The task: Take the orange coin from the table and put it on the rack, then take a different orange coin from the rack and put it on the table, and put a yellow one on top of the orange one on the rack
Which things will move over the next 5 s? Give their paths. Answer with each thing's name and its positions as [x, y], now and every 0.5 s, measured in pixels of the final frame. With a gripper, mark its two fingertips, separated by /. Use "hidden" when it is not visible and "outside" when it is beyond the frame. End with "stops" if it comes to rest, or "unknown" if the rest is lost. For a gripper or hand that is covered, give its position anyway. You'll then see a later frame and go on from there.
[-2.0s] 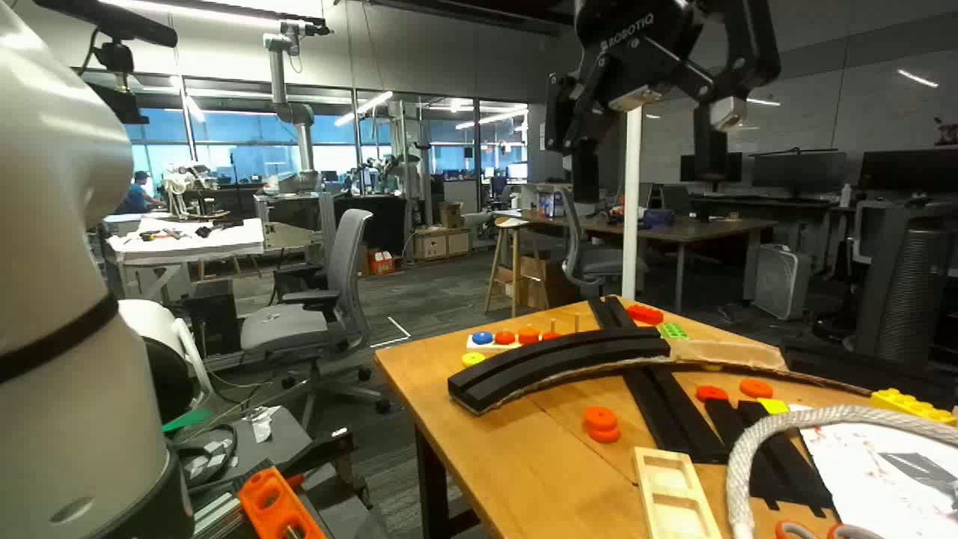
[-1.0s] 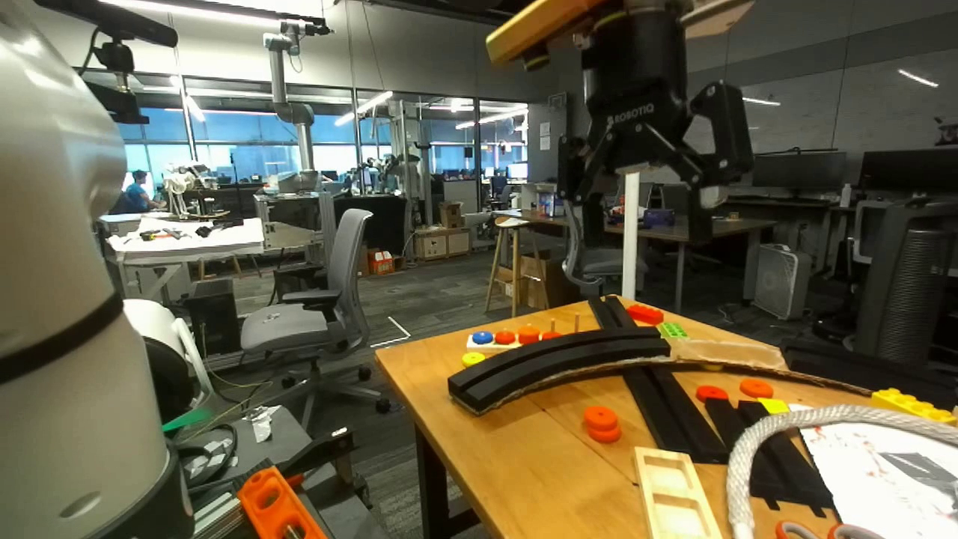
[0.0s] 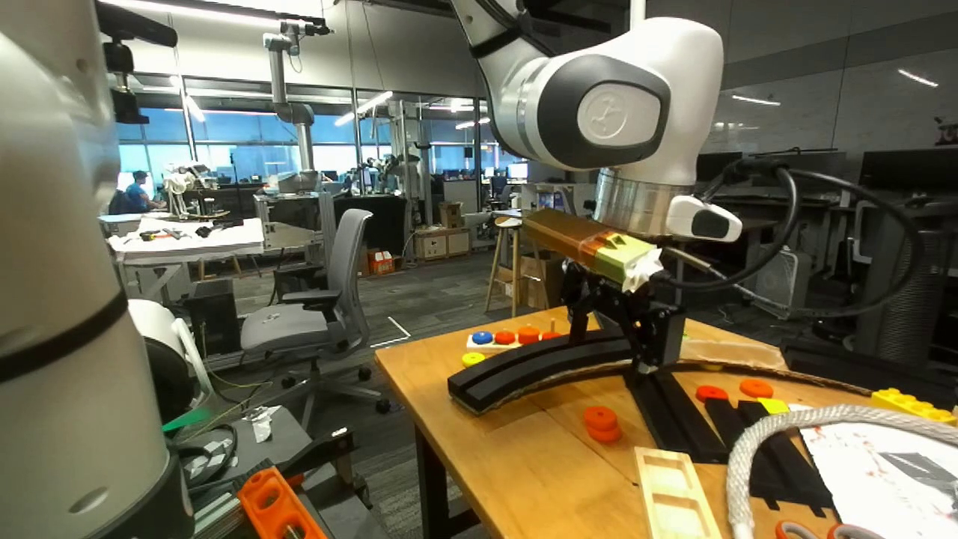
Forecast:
orange coin: [600, 418] [600, 418] [600, 418] [600, 418] [600, 418] [600, 417] [598, 414] [600, 412] [611, 399] [611, 344] [604, 303]
orange coin: [603, 431] [603, 431] [603, 431] [603, 431] [603, 431] [603, 431] [601, 428] [601, 424] [612, 410] [613, 354] [606, 311]
gripper: [630, 386]/[575, 346] [614, 403]/[565, 364] [618, 421]/[573, 382] [617, 425]/[577, 386] [616, 430]/[579, 390] [619, 434]/[583, 393] [617, 435]/[591, 406] [615, 431]/[599, 413] [629, 417]/[611, 400] [633, 356]/[612, 346] [624, 306]/[602, 301]

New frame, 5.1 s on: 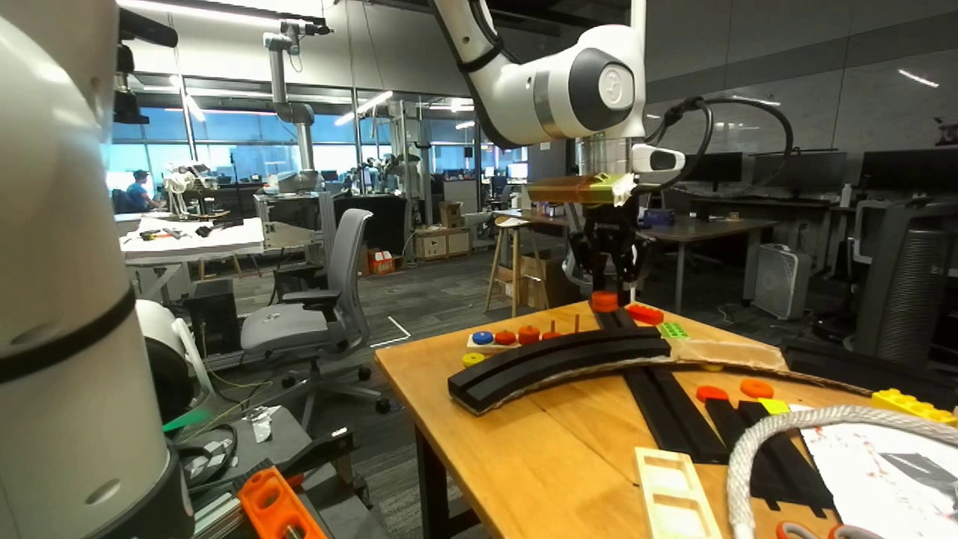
orange coin: [603, 298] [599, 302] [597, 303] [593, 305] [588, 305] [583, 304] stops
orange coin: [605, 305] [601, 310] [597, 310] [593, 311] [588, 311] [583, 310] stops
gripper: [623, 305]/[601, 299] [616, 308]/[595, 303] [614, 310]/[592, 305] [606, 312]/[585, 306] [603, 312]/[582, 307] [598, 311]/[577, 306] stops

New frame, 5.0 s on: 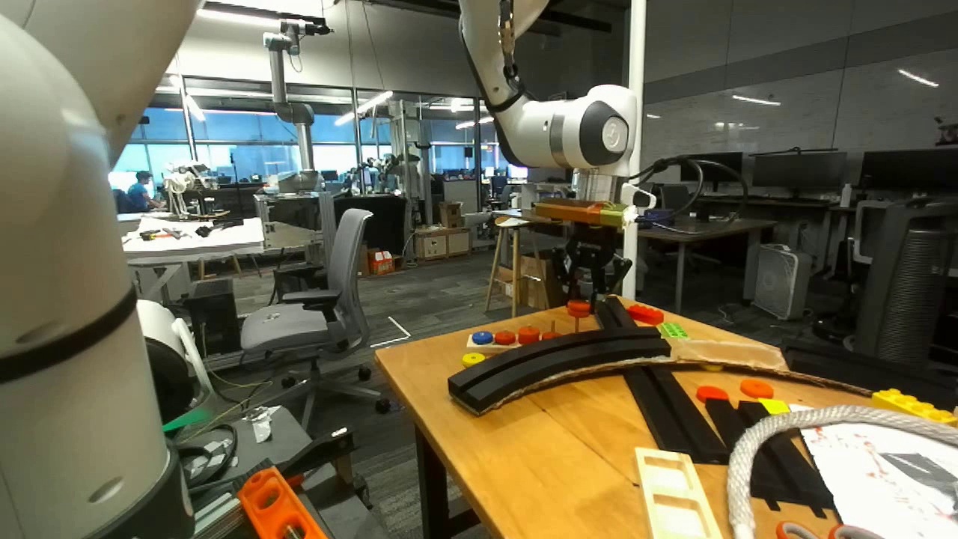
orange coin: [578, 305] [575, 309] [572, 312] [570, 318] [569, 328] stops
orange coin: [579, 311] [576, 315] [573, 319] [570, 325] [570, 334] stops
gripper: [593, 313]/[573, 308] [591, 313]/[571, 308] [585, 318]/[565, 312] [591, 322]/[559, 313] [601, 322]/[555, 309] [585, 307]/[541, 297] [551, 309]/[510, 300] [544, 313]/[510, 301] [541, 322]/[519, 305] [529, 330]/[516, 312] [524, 331]/[517, 314]

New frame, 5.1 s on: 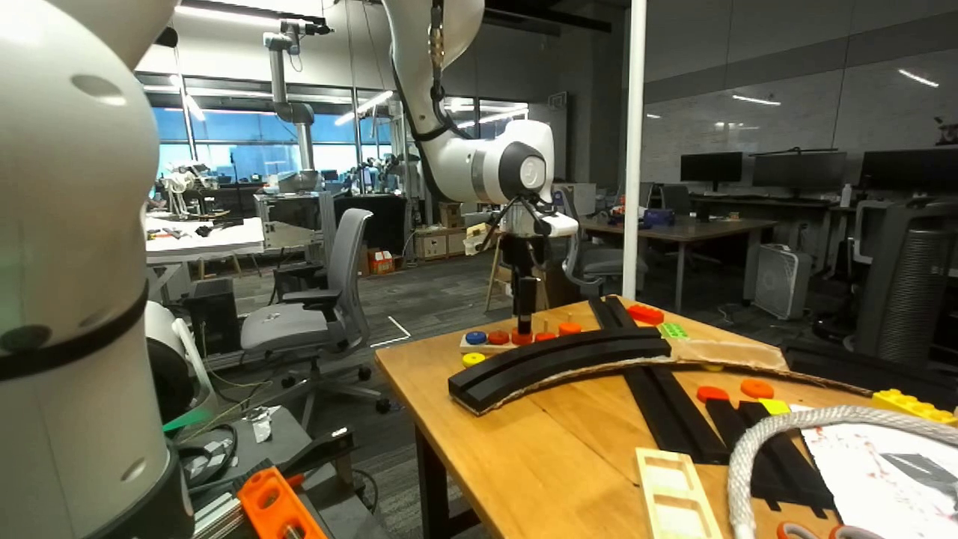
orange coin: [521, 332] [521, 332] [521, 332] [522, 332] [522, 332] [522, 329] [522, 322] [523, 318] [530, 326] [537, 333] [533, 353]
gripper: [524, 332]/[519, 315] [526, 337]/[521, 320] [528, 336]/[523, 318] [530, 337]/[525, 319] [530, 339]/[525, 324] [528, 340]/[526, 331] [529, 332]/[526, 323] [525, 322]/[523, 314] [530, 328]/[530, 318] [543, 345]/[546, 333] [539, 366]/[544, 352]

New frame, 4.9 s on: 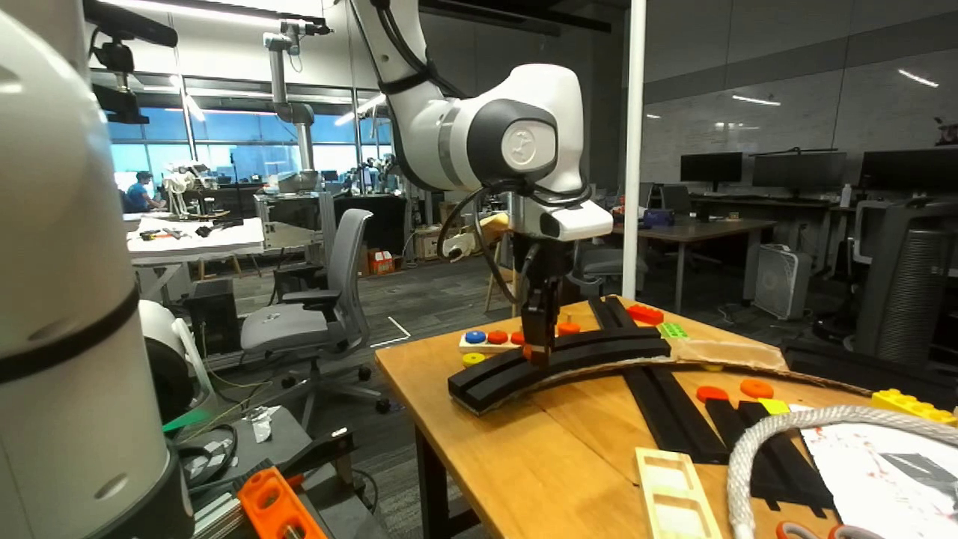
orange coin: [534, 350] [527, 371] [533, 388] [536, 403] [536, 414] stops
gripper: [540, 364]/[545, 350] [530, 385]/[539, 370] [533, 397]/[544, 380] [532, 413]/[543, 396] [530, 423]/[542, 405] [530, 425]/[553, 388] [526, 379]/[535, 350] [514, 328]/[519, 308] [505, 317]/[498, 294] [491, 318]/[479, 293] [474, 326]/[460, 301]

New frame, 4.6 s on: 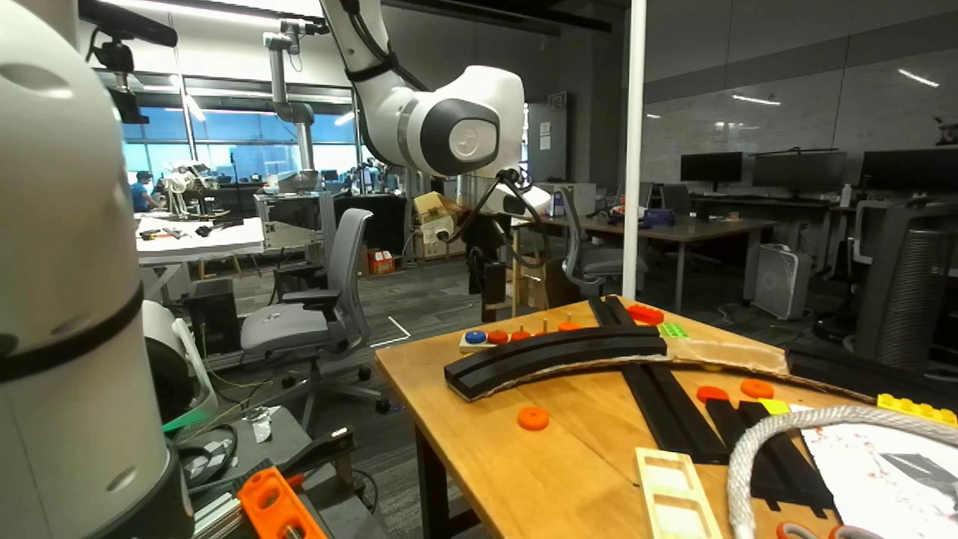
curved black track on cardboard: [549, 355] [549, 355] [549, 355] [549, 355] [558, 356] [564, 356] [569, 356] stops
gripper: [488, 319]/[475, 294] [470, 330]/[456, 304] [459, 347]/[444, 320] [458, 361]/[442, 333] [473, 367]/[456, 341] [488, 370]/[471, 346] [490, 368]/[475, 344] [485, 367]/[473, 342] [481, 366]/[473, 346] stops

